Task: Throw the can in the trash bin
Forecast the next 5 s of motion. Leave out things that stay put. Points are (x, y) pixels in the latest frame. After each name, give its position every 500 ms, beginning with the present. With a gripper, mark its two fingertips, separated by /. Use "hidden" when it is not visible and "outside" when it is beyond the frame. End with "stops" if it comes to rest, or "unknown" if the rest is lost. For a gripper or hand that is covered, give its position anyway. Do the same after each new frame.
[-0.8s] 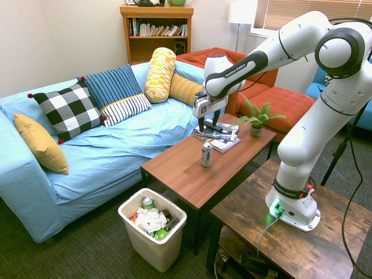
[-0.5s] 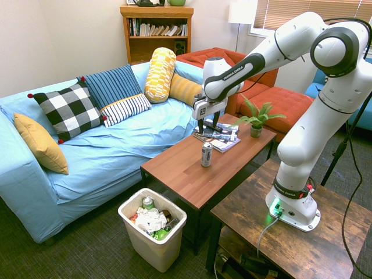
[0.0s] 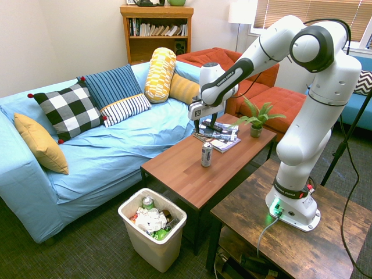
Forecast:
silver drink can: (207, 155) (207, 155) (207, 155) (207, 155) (207, 155) (207, 155) (207, 155) (207, 152) (178, 151) (152, 179) (150, 192)
robot gripper: (198, 134)/(211, 129) (198, 140)/(211, 136) (197, 147)/(210, 142) (198, 150)/(212, 145) (200, 151)/(213, 146) (201, 152)/(214, 148) (203, 153)/(213, 149) (202, 151)/(210, 147) (174, 149)/(183, 145) (148, 180)/(155, 174) (145, 194)/(152, 187)

